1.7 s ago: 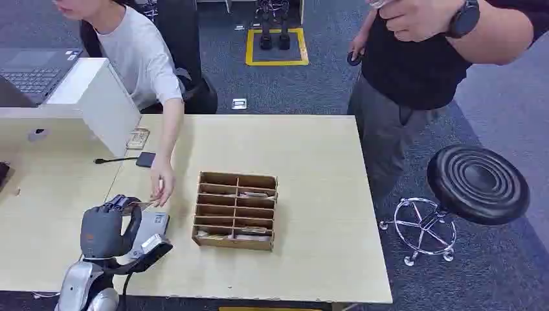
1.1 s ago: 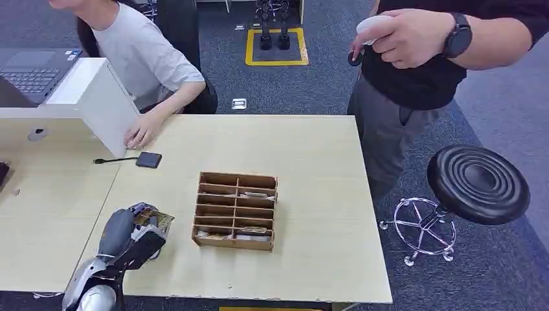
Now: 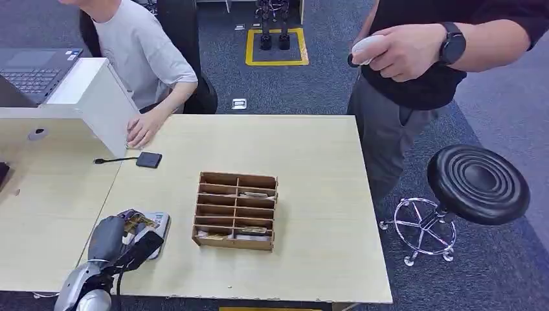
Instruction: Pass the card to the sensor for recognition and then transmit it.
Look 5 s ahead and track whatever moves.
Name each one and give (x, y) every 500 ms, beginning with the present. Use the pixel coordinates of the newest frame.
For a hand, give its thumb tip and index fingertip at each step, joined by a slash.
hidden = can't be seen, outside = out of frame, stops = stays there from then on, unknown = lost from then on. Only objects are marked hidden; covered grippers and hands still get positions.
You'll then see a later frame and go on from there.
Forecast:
gold patterned card: (141, 223) (141, 223) (141, 222) (135, 207) (127, 189) (120, 171) (113, 163) (127, 141) (133, 137) stops
robot hand: (137, 223)/(134, 213) (142, 223)/(137, 213) (147, 223)/(139, 213) (140, 208)/(131, 199) (130, 190)/(121, 182) (120, 171)/(110, 164) (112, 166)/(102, 159) (111, 178)/(102, 142) (159, 212)/(165, 168) (209, 244)/(230, 203) (216, 248)/(242, 215)
seated person's right hand (as seen in image): (129, 127)/(128, 142) (128, 131)/(127, 143) (128, 135)/(127, 145) (128, 137)/(131, 148) (128, 139)/(135, 152) (129, 141)/(140, 156) (125, 155)/(123, 167) (137, 133)/(137, 141) (138, 128)/(140, 137) (137, 128)/(139, 140) (138, 127)/(143, 141)
seated person's left hand (as seen in image): outside outside outside outside outside outside outside outside outside (27, 30)/(19, 37) (31, 35)/(33, 57)
standing person's right hand (as seen in image): (368, 37)/(353, 59) (363, 51)/(348, 72) (357, 64)/(343, 85) (347, 49)/(335, 66) (335, 27)/(326, 40) (324, 4)/(317, 13) (333, 0)/(328, 5) outside outside outside outside

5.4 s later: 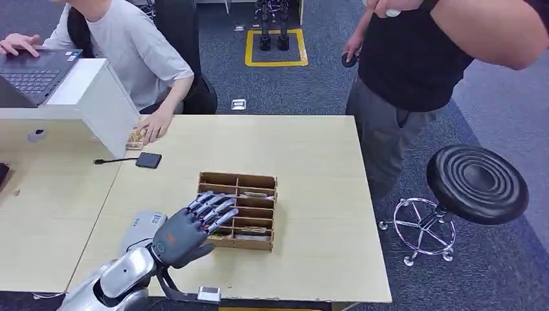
gold patterned card: (214, 236) (214, 236) (214, 236) (211, 238) (213, 238) (204, 227) (184, 212) (164, 197) (151, 171) (136, 134) (131, 141)
wooden card organizer: (235, 211) (235, 211) (235, 211) (231, 217) (230, 223) stops
robot hand: (214, 246)/(238, 211) (208, 246)/(231, 211) (205, 247)/(222, 217) (204, 242)/(211, 227) (206, 231)/(211, 221) (196, 216)/(202, 206) (174, 200)/(182, 192) (153, 184)/(162, 177) (98, 178)/(98, 160) (17, 176)/(2, 138) outside
seated person's right hand (as seen in image): (137, 128)/(143, 142) (137, 128)/(139, 140) (137, 128)/(137, 139) (139, 128)/(141, 139) (139, 128)/(142, 141) (143, 141)/(148, 155) (151, 161)/(159, 179) (160, 182)/(169, 203) (152, 163)/(158, 181) (139, 126)/(137, 137) (135, 130)/(140, 143)
seated person's left hand (as seen in image): (38, 37)/(38, 56) (33, 34)/(26, 52) (31, 32)/(22, 51) (31, 34)/(28, 56) (31, 34)/(30, 57) (30, 34)/(27, 54) (28, 32)/(21, 52) stops
standing person's right hand (as seen in image): (373, 0)/(366, 5) (374, 0)/(368, 6) (374, 0)/(369, 9) outside outside outside outside outside outside outside (525, 185)/(521, 201)

